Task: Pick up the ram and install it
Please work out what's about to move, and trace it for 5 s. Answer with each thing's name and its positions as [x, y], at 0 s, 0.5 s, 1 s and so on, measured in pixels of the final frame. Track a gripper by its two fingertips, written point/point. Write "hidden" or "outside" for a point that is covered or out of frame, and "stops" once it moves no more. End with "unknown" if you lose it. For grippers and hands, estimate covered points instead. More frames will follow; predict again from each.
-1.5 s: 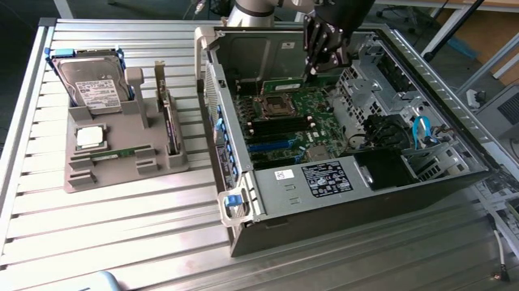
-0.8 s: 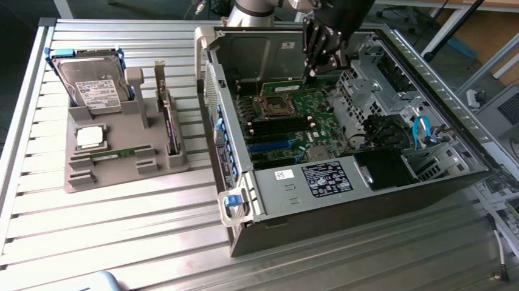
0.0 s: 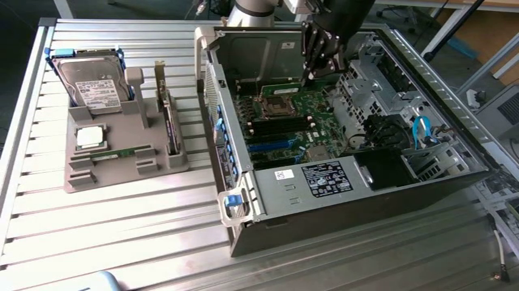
green RAM stick: [294, 89] [293, 90] [293, 91] [292, 93] [291, 95] [290, 97] [290, 98] [289, 100] stops
gripper: [292, 120]/[292, 121] [292, 121]/[292, 122] [292, 122]/[292, 123] [291, 124]/[291, 125] [290, 127]/[291, 127] [290, 128]/[290, 129] [289, 130]/[289, 131] [289, 132]/[289, 133] stops

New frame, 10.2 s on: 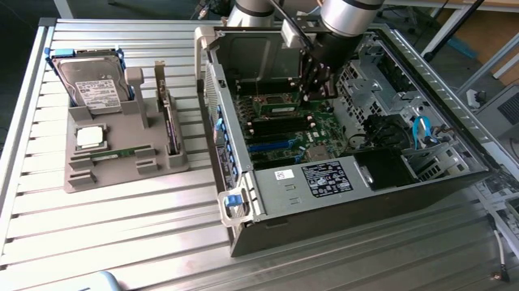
green RAM stick: [290, 107] [290, 109] [289, 110] [289, 111] [288, 112] [287, 114] [286, 116] [286, 117] stops
gripper: [293, 142]/[293, 143] [293, 143]/[293, 144] [292, 144]/[293, 145] [292, 146]/[292, 146] [292, 147]/[292, 148] [291, 149]/[291, 150] [291, 150]/[291, 151] [291, 152]/[291, 152] stops

